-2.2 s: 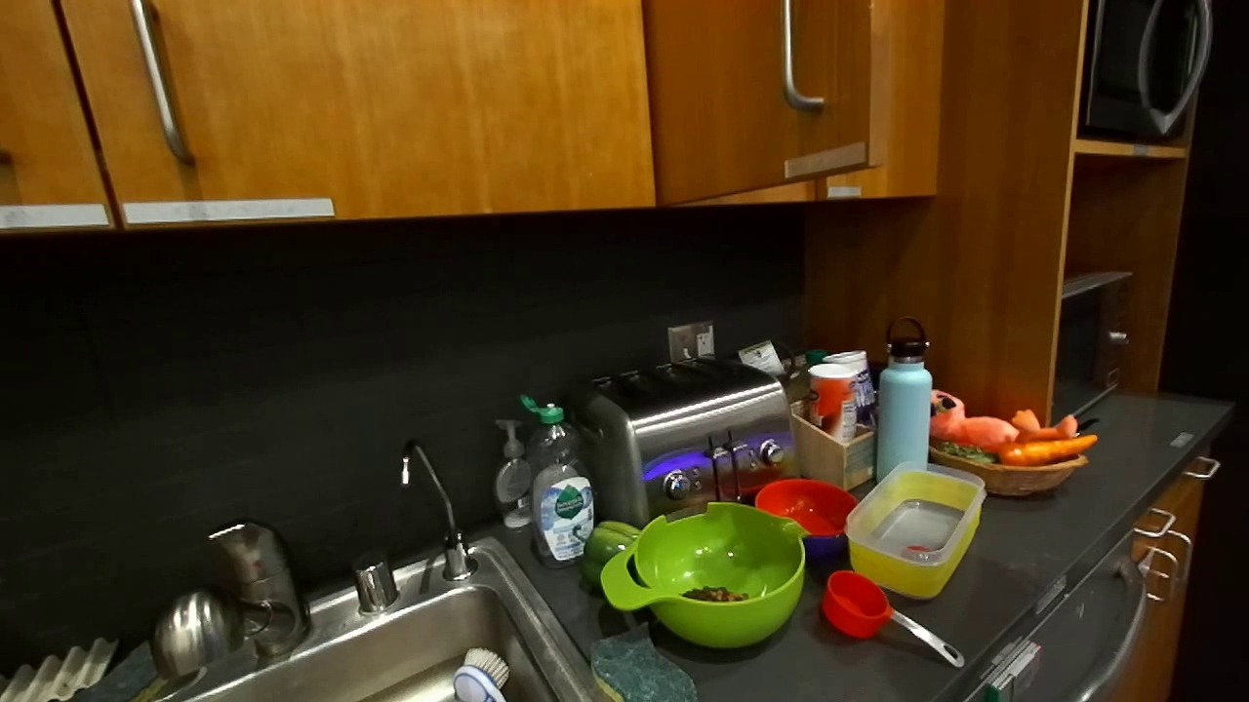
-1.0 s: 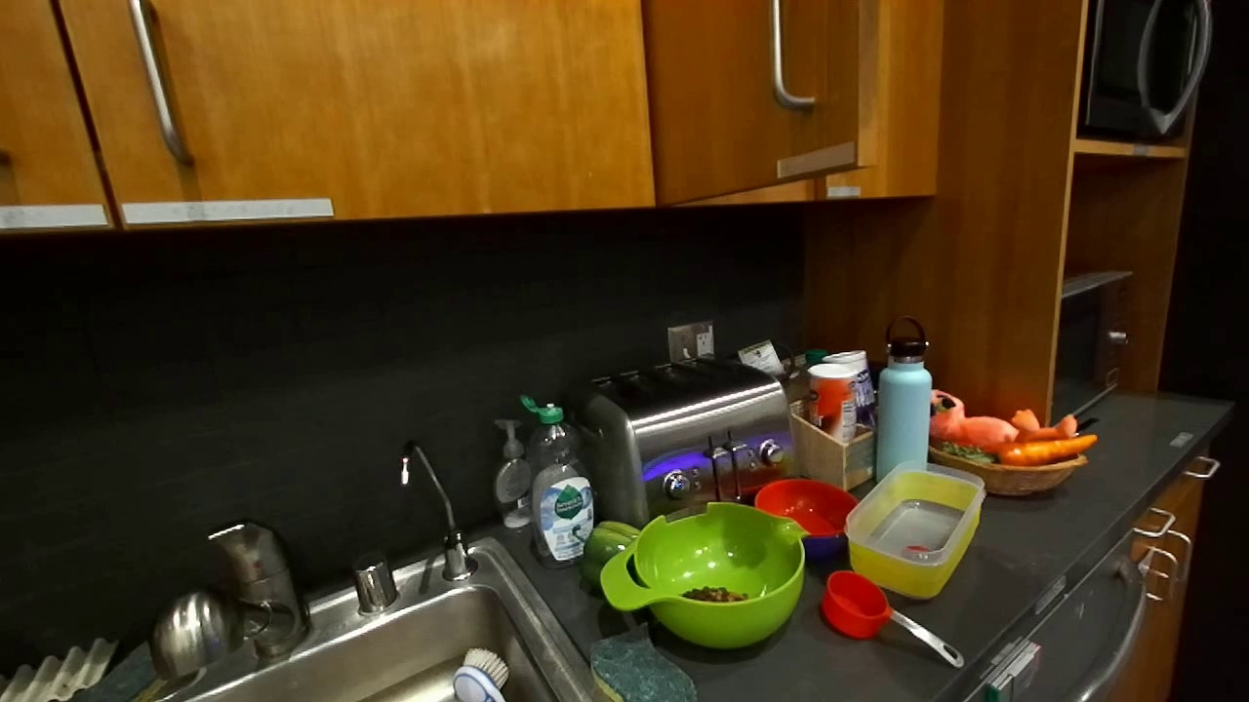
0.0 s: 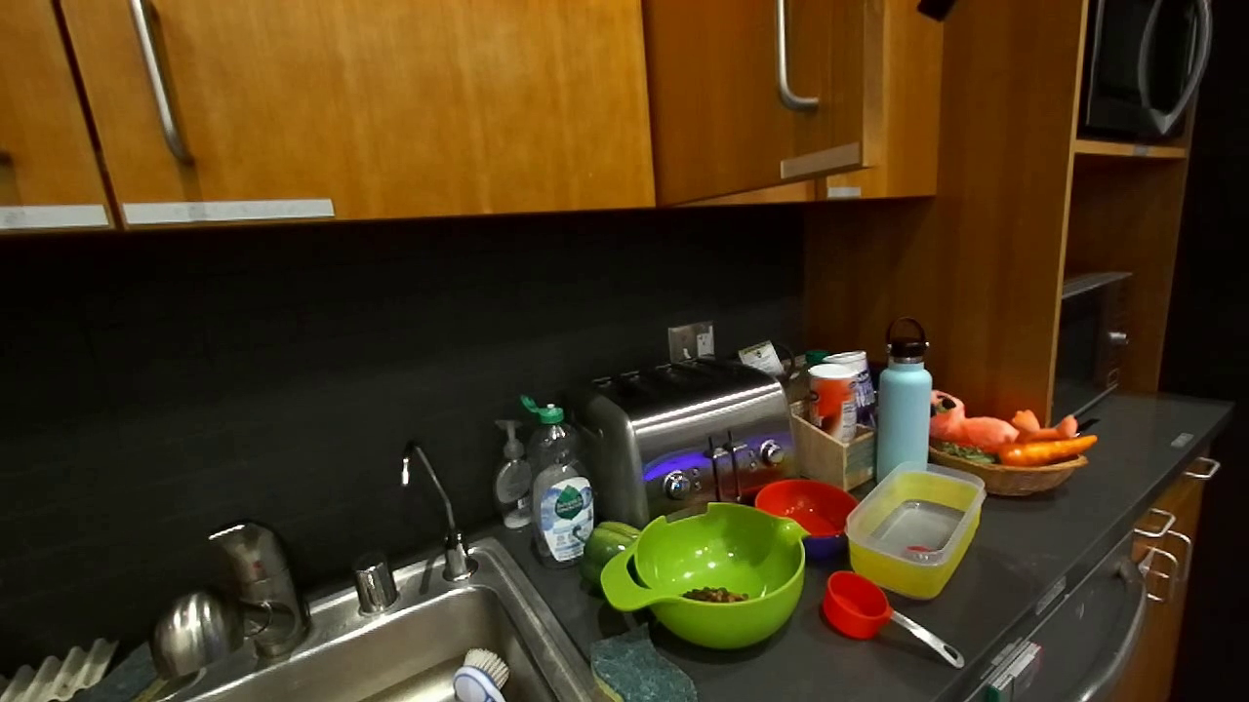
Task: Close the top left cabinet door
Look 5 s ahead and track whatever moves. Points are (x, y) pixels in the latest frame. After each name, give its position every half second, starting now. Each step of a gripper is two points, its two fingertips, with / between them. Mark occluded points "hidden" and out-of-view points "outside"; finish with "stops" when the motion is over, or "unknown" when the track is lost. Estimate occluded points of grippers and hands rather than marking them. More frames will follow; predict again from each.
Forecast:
wooden cabinet door: (755, 90) (762, 90) (771, 90) (783, 90) (790, 90) stops
black robot gripper: (870, 0)/(929, 14) (859, 7)/(912, 30) (866, 25)/(900, 33) (889, 32)/(914, 37) (908, 37)/(929, 43) (922, 45)/(939, 49) (931, 49)/(944, 53) (936, 55)/(948, 57) (939, 60)/(950, 60) (943, 51)/(958, 51) outside

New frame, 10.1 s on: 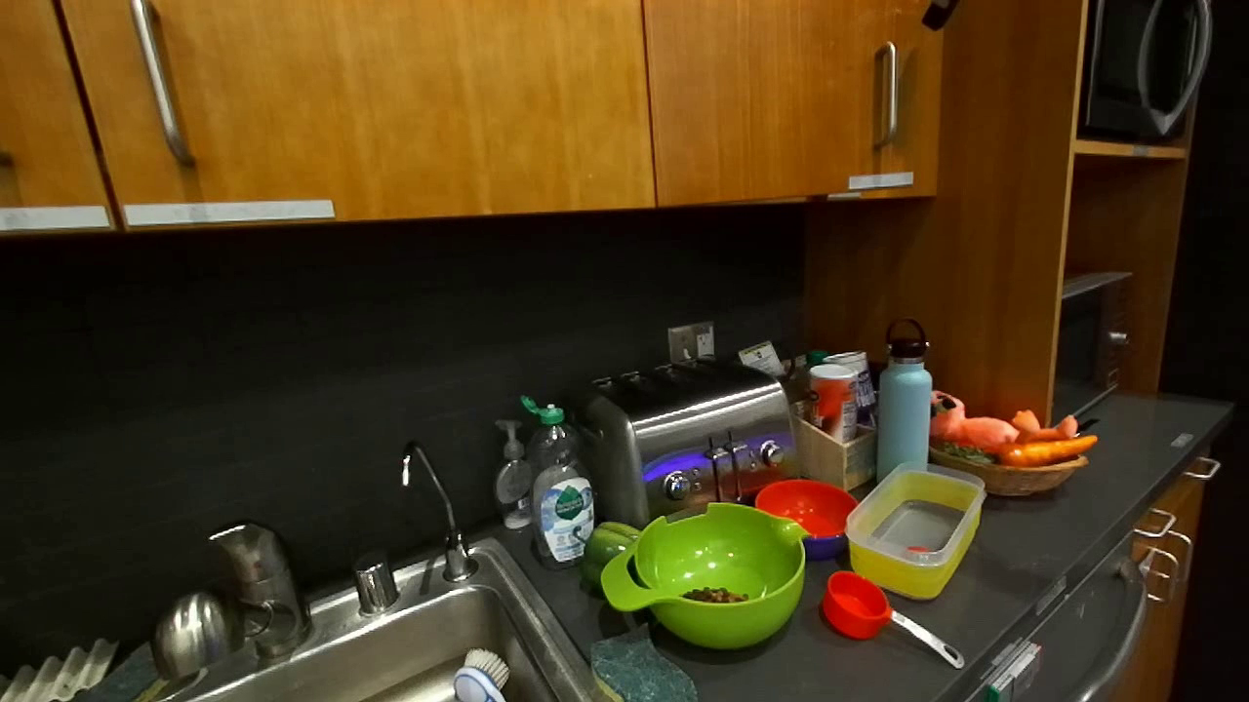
black robot gripper: (927, 23)/(937, 27) (923, 23)/(933, 27) outside outside (675, 150)/(734, 133) (680, 140)/(742, 118) (712, 117)/(786, 72) outside outside outside outside

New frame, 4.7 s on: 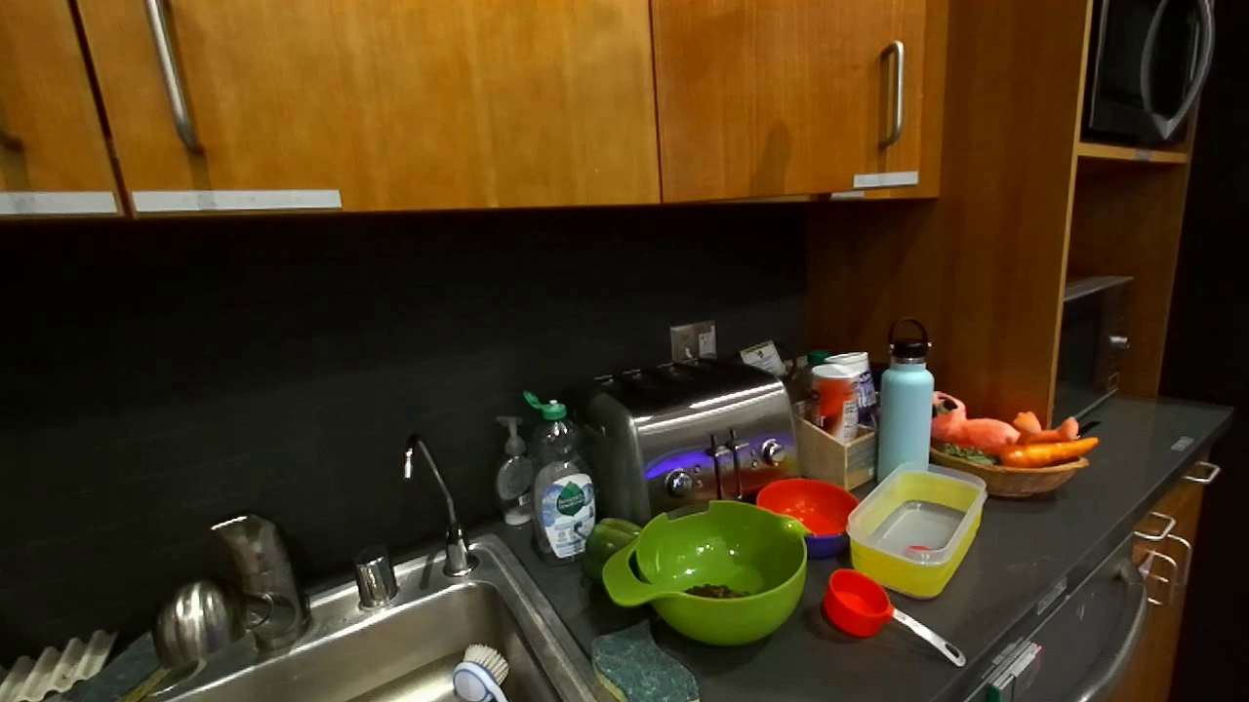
wooden cabinet door: (786, 94) (786, 94) (784, 95) (780, 96) (764, 98) (747, 98) stops

